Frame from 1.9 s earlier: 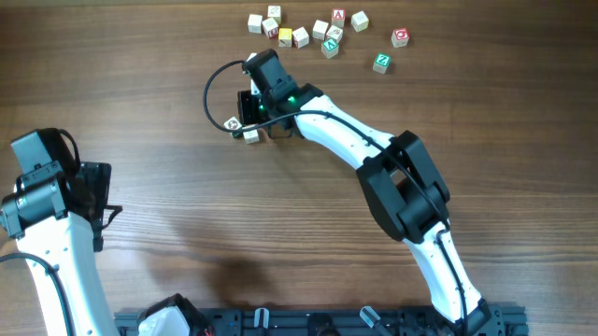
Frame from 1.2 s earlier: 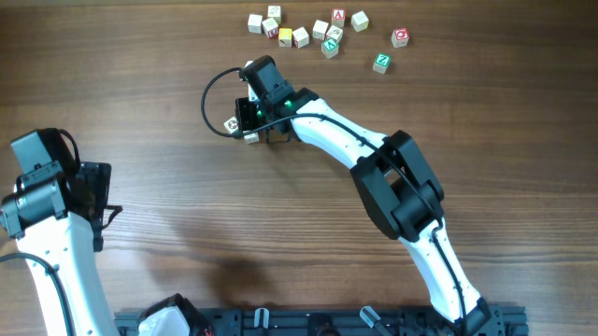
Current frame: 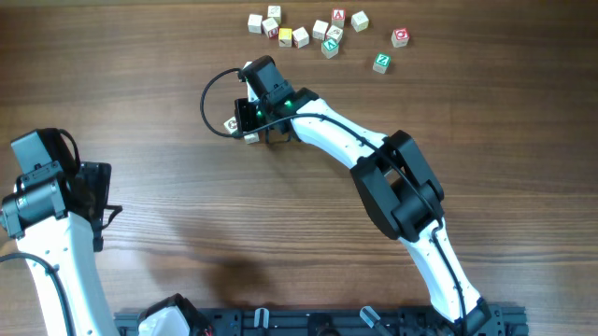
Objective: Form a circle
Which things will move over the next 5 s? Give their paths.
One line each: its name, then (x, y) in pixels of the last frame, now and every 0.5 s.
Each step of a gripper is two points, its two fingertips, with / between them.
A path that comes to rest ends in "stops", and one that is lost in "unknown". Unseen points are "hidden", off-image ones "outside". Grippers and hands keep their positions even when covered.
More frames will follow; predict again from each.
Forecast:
robot's right gripper: (238, 117)/(239, 117) (238, 117)/(238, 117) (238, 118)/(238, 118) (239, 118)/(239, 118) (239, 118)/(239, 118) (238, 118)/(239, 118) (240, 117)/(240, 117) (240, 117)/(240, 117) (239, 118)/(239, 118) (238, 119)/(238, 119) (244, 106)/(245, 106)

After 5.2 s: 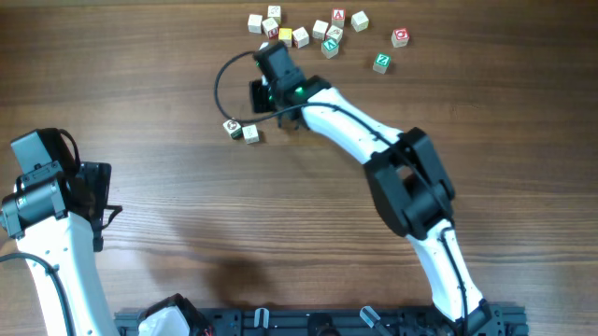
green letter block: (330, 48) hidden hidden hidden hidden hidden hidden hidden (229, 164) hidden hidden
robot's left gripper: (89, 234)/(96, 182) (89, 234)/(96, 182) (89, 234)/(97, 182) (89, 234)/(97, 182) (90, 234)/(97, 182) (96, 224)/(102, 172) (108, 225)/(114, 173) (117, 214)/(125, 171) (173, 168)/(211, 148) (202, 163)/(242, 164) (207, 164)/(235, 167)
robot's right gripper: (256, 92)/(264, 91) (312, 28)/(347, 24) (318, 51)/(336, 47) (324, 49)/(333, 47) (276, 114)/(286, 112) (222, 171)/(232, 168) (226, 156)/(238, 153) (226, 155)/(270, 148) (322, 95)/(364, 106) (308, 97)/(346, 106) (308, 100)/(345, 109)

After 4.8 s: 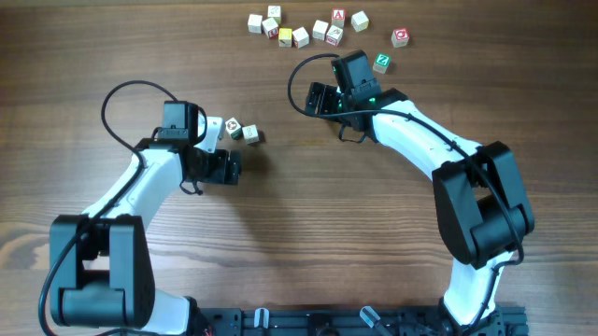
robot's left gripper: (203, 167)/(239, 170) (215, 165)/(226, 167) (213, 155)/(227, 159) (216, 152)/(225, 155) (225, 146)/(234, 149) (229, 146)/(239, 150) (228, 142)/(240, 148) (216, 126)/(253, 143) (184, 117)/(228, 121) (177, 156)/(211, 133) (162, 171)/(184, 136)
robot's right gripper: (308, 100)/(345, 109) (308, 99)/(345, 109) (308, 99)/(345, 109) (308, 98)/(345, 108) (307, 98)/(345, 108) (308, 97)/(345, 107) (308, 97)/(345, 107) (308, 97)/(345, 107) (304, 99)/(340, 109) (298, 111)/(299, 111) (280, 124)/(280, 124)

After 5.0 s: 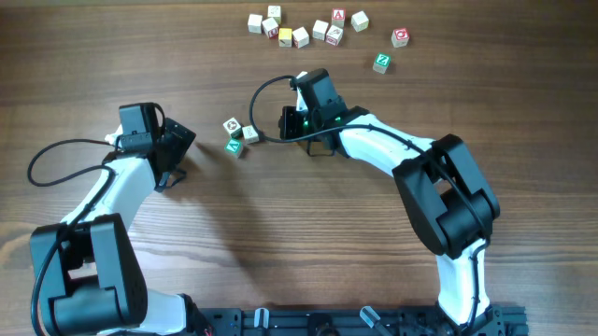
robot's left gripper: (162, 171)/(184, 136) (157, 172)/(179, 136) (161, 178)/(179, 151) (161, 178)/(179, 149) (160, 178)/(179, 148) (173, 166)/(178, 160) (205, 165)/(205, 165) (232, 169)/(232, 169) (227, 161)/(227, 161) (229, 159)/(229, 159) (231, 158)/(231, 158)
robot's right gripper: (280, 124)/(280, 124) (267, 132)/(267, 132) (267, 135)/(267, 135) (262, 135)/(262, 135) (260, 134)/(260, 134) (262, 135)/(262, 135) (292, 119)/(292, 119) stops

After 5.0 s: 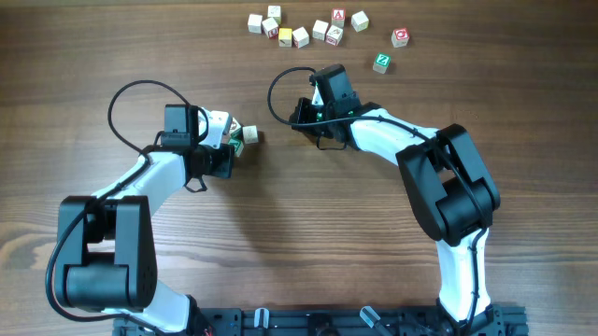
robot's left gripper: (231, 158)/(231, 158) (232, 158)/(232, 158) (232, 159)/(232, 159) (232, 159)/(232, 159) (232, 159)/(232, 159) (232, 159)/(232, 159) (232, 158)/(232, 158) (232, 157)/(232, 157) (232, 157)/(232, 157) (232, 165)/(232, 165) (222, 167)/(222, 167)
robot's right gripper: (291, 119)/(292, 120) (291, 119)/(292, 120) (286, 123)/(287, 123) (264, 134)/(265, 134) (262, 134)/(262, 134) (261, 133)/(261, 133) (259, 134)/(259, 134) (259, 135)/(259, 135) (260, 133)/(260, 133) (271, 123)/(271, 123) (272, 124)/(272, 124)

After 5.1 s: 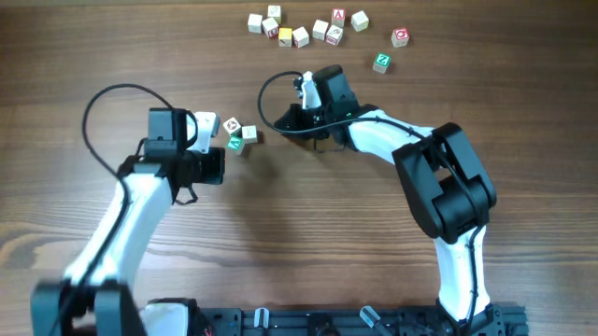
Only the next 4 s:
robot's left gripper: (220, 162)/(220, 162) (198, 144)/(198, 144) (197, 145)/(197, 145) (197, 149)/(197, 149) stops
robot's right gripper: (276, 127)/(276, 127) (267, 128)/(267, 128) (265, 125)/(265, 125) (264, 123)/(264, 123) (264, 127)/(264, 127) (258, 127)/(259, 127) stops

